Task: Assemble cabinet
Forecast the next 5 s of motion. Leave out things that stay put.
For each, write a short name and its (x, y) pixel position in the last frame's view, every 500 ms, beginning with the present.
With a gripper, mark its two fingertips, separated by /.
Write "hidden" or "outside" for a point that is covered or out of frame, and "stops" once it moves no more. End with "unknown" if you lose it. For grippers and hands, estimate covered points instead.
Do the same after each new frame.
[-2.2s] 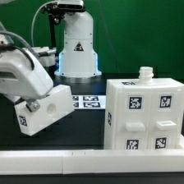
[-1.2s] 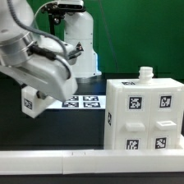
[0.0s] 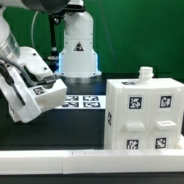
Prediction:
white cabinet top block: (38, 100) (43, 102) (48, 110) stops
gripper: (18, 96)/(23, 105) (30, 92)/(32, 103) (31, 93)/(34, 108) (29, 85)/(36, 118) (28, 77)/(41, 109) (26, 77)/(35, 109) (29, 75)/(32, 99) (36, 83)/(35, 100) (32, 92)/(28, 99) (23, 84)/(17, 81) (35, 76)/(29, 70)

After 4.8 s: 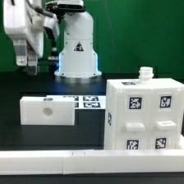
white cabinet top block: (47, 111) (47, 111) (47, 111) (47, 111) (47, 111) (47, 111) (47, 111) (45, 110) (43, 110) (45, 111) (45, 113)
gripper: (32, 74)/(25, 68) (37, 71)/(28, 62) (37, 72)/(28, 65) (43, 88)/(29, 96) (45, 89)/(39, 102) (47, 101)/(43, 117) (48, 104)/(45, 114) (44, 106)/(42, 112) (44, 106)/(42, 115) (44, 107)/(45, 117) (44, 108)/(45, 121)

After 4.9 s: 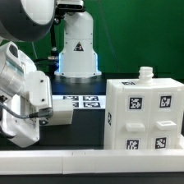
white cabinet top block: (45, 113) (45, 113) (44, 119) (43, 122) stops
gripper: (44, 109)/(45, 120) (43, 100)/(45, 129) (43, 100)/(44, 129) (42, 97)/(36, 119) (40, 100)/(31, 118) (43, 97)/(43, 118) (47, 103)/(46, 123) (40, 105)/(33, 121) (42, 109)/(34, 124) (51, 108)/(51, 126) (45, 108)/(48, 126)

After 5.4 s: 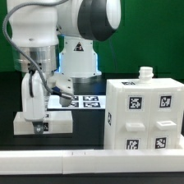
white cabinet top block: (43, 122) (44, 124) (44, 125) (46, 120) (58, 96) (70, 71) (86, 47) (105, 48) (117, 50) (130, 51) (138, 51)
gripper: (43, 115)/(40, 131) (51, 119)/(48, 134) (49, 120)/(47, 133) (48, 115)/(47, 125) (72, 73)/(75, 78) (71, 66)/(75, 72) (85, 44)/(93, 50) (102, 41)/(115, 50) (106, 45)/(119, 55) (130, 45)/(148, 58) (133, 44)/(151, 58)

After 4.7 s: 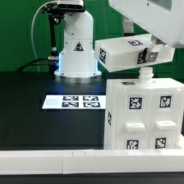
white cabinet top block: (135, 52) (143, 48) (146, 48) (143, 55) (147, 60) (148, 66) (148, 67) (148, 68) (148, 68) stops
gripper: (129, 45)/(147, 58) (142, 40)/(163, 53) (136, 42)/(159, 46) (132, 51)/(154, 58) (140, 56)/(163, 63) (140, 63)/(164, 71) (141, 63)/(164, 71) (145, 64)/(158, 72) (157, 66)/(157, 70) (159, 68)/(153, 71) (157, 68)/(154, 70)

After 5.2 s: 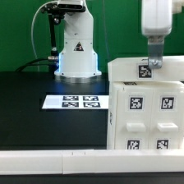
gripper: (155, 63)/(157, 66) (143, 53)/(168, 53) (137, 47)/outside (124, 49)/(176, 47) (119, 52)/(168, 51) (144, 46)/(175, 49) (139, 49)/(168, 49) (140, 49)/(170, 49) (150, 54)/(172, 54) (137, 64)/(161, 63) (137, 64)/(160, 64)

